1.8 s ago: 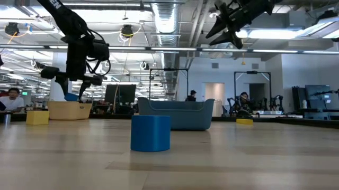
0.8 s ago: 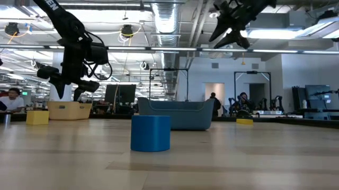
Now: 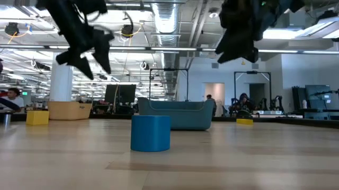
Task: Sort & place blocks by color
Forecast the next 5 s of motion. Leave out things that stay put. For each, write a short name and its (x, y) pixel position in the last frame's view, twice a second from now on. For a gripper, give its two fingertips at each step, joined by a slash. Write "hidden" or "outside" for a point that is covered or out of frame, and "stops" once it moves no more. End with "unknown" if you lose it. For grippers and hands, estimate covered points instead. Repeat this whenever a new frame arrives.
blue half-cylinder block: (150, 134) (150, 134) (150, 134) (153, 134) (132, 69) (146, 38) (151, 22) (153, 6) (148, 2) (147, 9) (135, 30)
robot's left gripper: (94, 79)/(109, 74) (112, 48)/(113, 32) (83, 43)/(62, 21) (72, 61)/(45, 44) (82, 65)/(70, 47) (136, 38)/(140, 7) (142, 38)/(149, 9) (153, 9)/outside (152, 10)/outside (153, 17)/(153, 5) (149, 24)/(150, 15)
robot's right gripper: (215, 52)/(218, 62) (192, 53)/(184, 63) (138, 110)/(136, 112) (157, 130)/(155, 129) (129, 74)/(131, 79) (143, 37)/(146, 38) (151, 22)/(155, 21) (149, 9)/(153, 8) (147, 1)/outside (144, 8)/(147, 6) (143, 15)/(147, 15)

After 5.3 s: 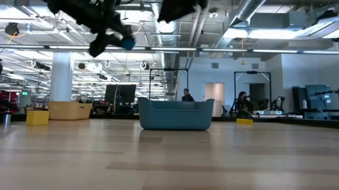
blue half-cylinder block: (128, 43) (102, 75) (92, 100) (92, 114) (92, 116) (92, 116) (92, 117) (93, 116) (96, 102) hidden hidden
robot's left gripper: (131, 48)/(133, 42) (102, 79)/(107, 77) (76, 99)/(86, 99) (80, 98)/(91, 98) (94, 101)/(103, 103) (96, 109)/(100, 112) (91, 115)/(95, 117) (90, 116)/(92, 117) (101, 100)/(104, 102) (81, 94)/(85, 96) (72, 89)/(79, 90)
robot's right gripper: (158, 22)/(167, 23) (196, 37)/(203, 36) (217, 56)/(223, 58) (219, 62)/(225, 65) (210, 55)/(215, 59) (212, 61)/(217, 65) (213, 62)/(218, 65) (213, 62)/(218, 65) (213, 59)/(218, 64) (205, 44)/(211, 54) (196, 25)/(202, 38)

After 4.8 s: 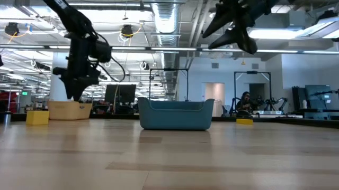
flat blue block: hidden hidden hidden hidden hidden hidden hidden hidden hidden (15, 71) (76, 53)
robot's left gripper: (70, 98)/(76, 101) (87, 64)/(94, 62) (84, 58)/(88, 50) (74, 50)/(75, 42) (68, 39)/(66, 33) (52, 43)/(50, 39) (49, 48)/(48, 43) (64, 39)/(64, 33) (57, 57)/(57, 53) (63, 43)/(63, 38) (80, 32)/(81, 22)
robot's right gripper: (202, 37)/(208, 48) (195, 24)/(201, 35) (169, 39)/(175, 51) (132, 14)/(138, 25) (110, 13)/(119, 20) outside/(34, 8) outside outside outside outside (101, 53)/(103, 53)

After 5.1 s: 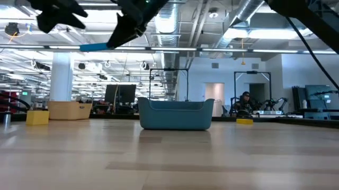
flat blue block: (96, 47) (100, 36) (105, 39) (90, 60) (76, 81) hidden hidden hidden hidden hidden hidden
flat yellow block: (245, 121) (245, 121) (245, 121) (245, 121) (245, 121) (245, 121) (245, 121) (244, 121) (241, 121) (239, 120) (217, 100)
robot's left gripper: (85, 28)/(87, 18) (101, 37)/(105, 33) (104, 43)/(107, 42) (92, 52)/(95, 51) (71, 85)/(76, 85) (66, 92)/(73, 93) (65, 91)/(74, 93) (63, 77)/(72, 77) (70, 81)/(79, 81) (84, 79)/(92, 79) (128, 68)/(132, 61)
robot's right gripper: (110, 47)/(111, 48) (115, 37)/(115, 38) (118, 36)/(118, 37) (121, 37)/(123, 39) (154, 46)/(159, 49) (180, 70)/(182, 72) (195, 78)/(197, 79) (237, 105)/(240, 104) (242, 117)/(251, 116) (236, 124)/(245, 124) (214, 99)/(217, 100)

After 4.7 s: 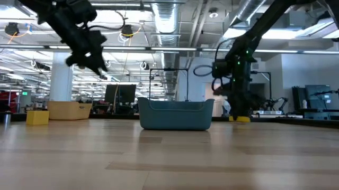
flat yellow block: (239, 119) (202, 87) (170, 61) (158, 56) (158, 52) (153, 38) (155, 27) (173, 24) (220, 19) (266, 11) hidden
robot's left gripper: (100, 75)/(106, 72) (139, 70)/(143, 62) (154, 63)/(156, 53) (156, 62)/(158, 53) (157, 55)/(157, 54) (148, 47)/(148, 46) (155, 27)/(155, 26) (163, 23)/(163, 20) (167, 42)/(167, 37) (160, 57)/(162, 53) (162, 52)/(164, 49)
robot's right gripper: (235, 119)/(239, 120) (192, 80)/(195, 80) (166, 61)/(169, 60) (156, 56)/(158, 54) (156, 54)/(159, 52) (163, 48)/(174, 58) (158, 19)/(163, 36) (164, 24)/(165, 27) (216, 31)/(218, 33) (308, 3)/(310, 6) outside

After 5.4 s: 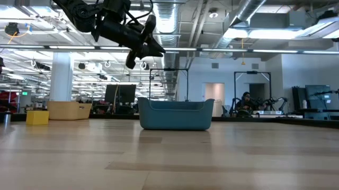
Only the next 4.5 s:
robot's left gripper: (163, 55)/(165, 52) (165, 54)/(168, 49) (171, 36)/(174, 31) (160, 40)/(162, 37) (160, 45)/(160, 42) (135, 56)/(132, 52) (100, 63)/(98, 58) (91, 72)/(91, 66) (58, 90)/(61, 86) (34, 115)/(41, 116)
robot's right gripper: outside outside outside outside (232, 10)/(243, 24) (163, 8)/(172, 25) (137, 11)/(147, 25) outside outside/(182, 6) outside/(175, 13)

